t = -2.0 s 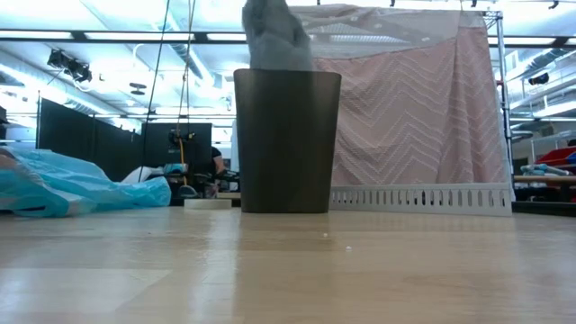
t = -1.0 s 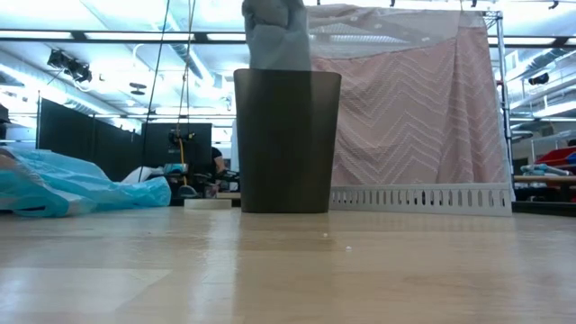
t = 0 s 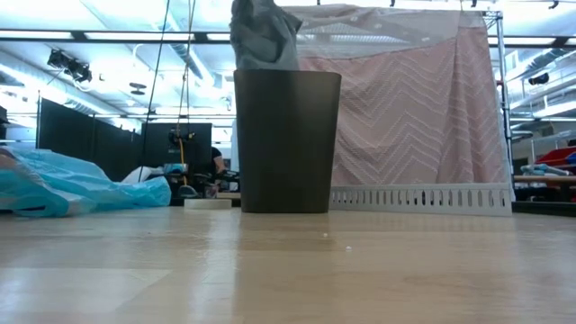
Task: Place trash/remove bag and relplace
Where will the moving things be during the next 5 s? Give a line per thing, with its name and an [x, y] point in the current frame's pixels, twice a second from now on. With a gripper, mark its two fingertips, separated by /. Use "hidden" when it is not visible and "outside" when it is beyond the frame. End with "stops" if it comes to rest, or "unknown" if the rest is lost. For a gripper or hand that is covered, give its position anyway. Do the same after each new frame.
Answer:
robot's right gripper: outside outside outside outside outside [267, 8]/[267, 8] outside outside outside outside [257, 10]/[257, 10]

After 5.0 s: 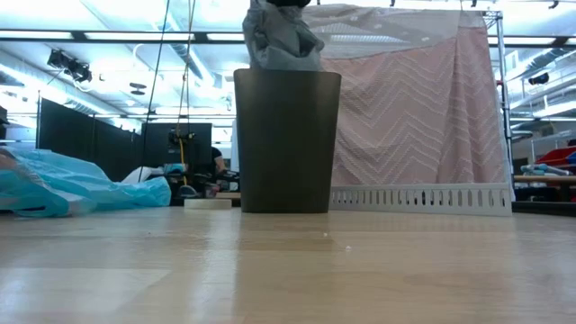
gray trash bag: [284, 103] [277, 101] [273, 99] [274, 98] [277, 97] [285, 101] [288, 103] [287, 103] [287, 103] [287, 96] [287, 79]
robot's left gripper: outside outside outside outside outside outside outside [331, 2]/[331, 2] outside outside outside
robot's right gripper: [257, 10]/[257, 10] [258, 7]/[258, 7] outside outside outside outside outside outside outside outside outside

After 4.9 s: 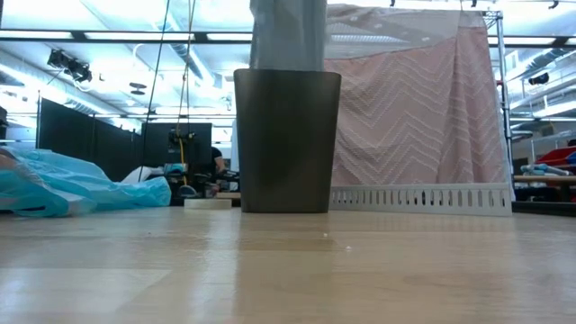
gray trash bag: [287, 86] [287, 49] [271, 27] [304, 27] [335, 36] [556, 7] [503, 69] [450, 130] [426, 154] stops
dark translucent trash bin: [287, 140] [287, 140] [287, 140] [287, 140] [287, 140] [287, 140] [287, 140] [287, 140] [287, 140] [245, 139] [235, 139]
robot's left gripper: outside outside outside outside outside outside outside outside [382, 46]/[382, 46] [395, 38]/[395, 38] outside

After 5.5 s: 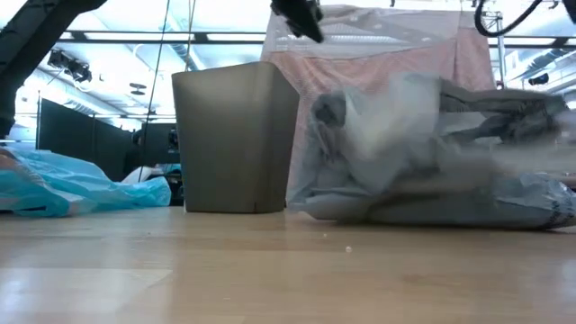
robot's left gripper: [318, 41]/[315, 36] outside [140, 45]/[135, 41] [91, 127]/[88, 128] [48, 150]/[44, 153] [33, 190]/[31, 191] [114, 93]/[114, 93] [43, 120]/[36, 120] [14, 183]/outside outside [42, 138]/[36, 143]
robot's right gripper: outside outside [529, 38]/[531, 101] [523, 45]/[526, 105] outside outside outside outside outside/[499, 2] outside/[472, 13] outside/[457, 38]

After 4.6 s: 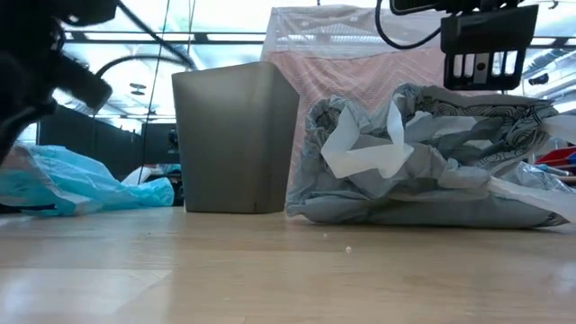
blue trash bag: [70, 183] [70, 182] [70, 182] [83, 167] [158, 78] [199, 51] [183, 48] [167, 46] [247, 29] [292, 34] [279, 44]
robot's left gripper: outside [35, 143]/[26, 149] [19, 164]/[2, 176] [79, 125]/[79, 125] outside outside outside outside outside outside outside
robot's right gripper: outside/[470, 18] outside/[454, 38] outside/[454, 38] outside/[448, 25] outside outside outside outside outside outside outside

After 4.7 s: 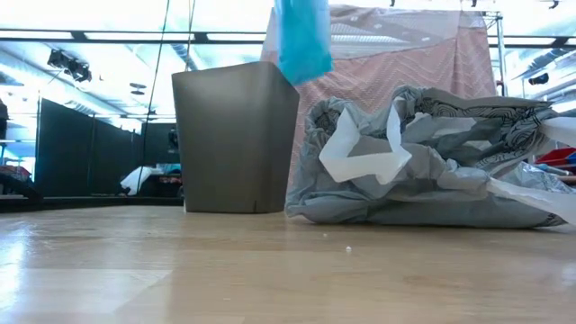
blue trash bag: [302, 38] [267, 46] [245, 52] [235, 55] [229, 67] [233, 89] [237, 92] [236, 90] [238, 100] [238, 105] [237, 109]
robot's left gripper: outside outside outside outside outside [164, 32]/[164, 32] [147, 28]/[147, 28] [124, 37]/[124, 37] [124, 63]/[124, 63] [110, 61]/[110, 60] [103, 87]/[103, 86]
robot's right gripper: outside outside outside outside outside [279, 19]/[279, 19] [304, 33]/[304, 33] [330, 34]/[330, 34] [332, 57]/[332, 57] [340, 54]/[340, 54] [336, 69]/[336, 69]

